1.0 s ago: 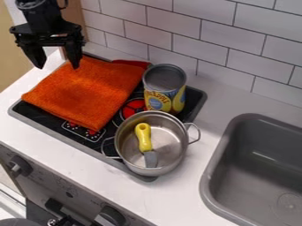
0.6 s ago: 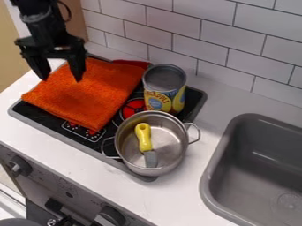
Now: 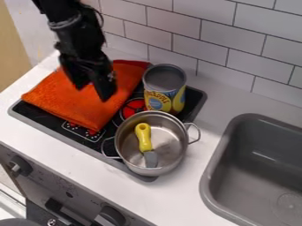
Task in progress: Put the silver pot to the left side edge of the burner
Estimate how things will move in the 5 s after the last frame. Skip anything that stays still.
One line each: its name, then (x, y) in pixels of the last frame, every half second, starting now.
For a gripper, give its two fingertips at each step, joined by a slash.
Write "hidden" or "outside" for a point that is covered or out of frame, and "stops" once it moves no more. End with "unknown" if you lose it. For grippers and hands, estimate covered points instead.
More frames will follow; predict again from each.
silver pot: (151, 143) (151, 143) (151, 143) (149, 143) (141, 141) (133, 140) (95, 136) (53, 129) (20, 112) (3, 98) (6, 96)
yellow-handled toy knife: (146, 145) (146, 145) (145, 145) (142, 145) (133, 147) (125, 149) (88, 146) (46, 140) (15, 121) (1, 105) (4, 102)
black robot gripper: (79, 90)/(104, 101) (102, 101)/(128, 115) (114, 113)/(141, 127) (123, 124)/(148, 137) (113, 130)/(130, 137) (104, 136)/(112, 137) (65, 136)/(71, 136) (28, 135)/(34, 134) outside outside outside

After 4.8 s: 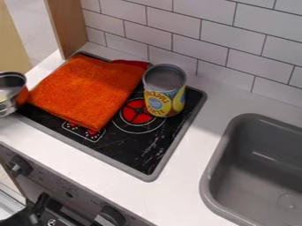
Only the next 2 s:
silver pot: (3, 94) (10, 98) (14, 101) (12, 103) (11, 103)
yellow-handled toy knife: (1, 100) (8, 106) (12, 108) (14, 113) (15, 114)

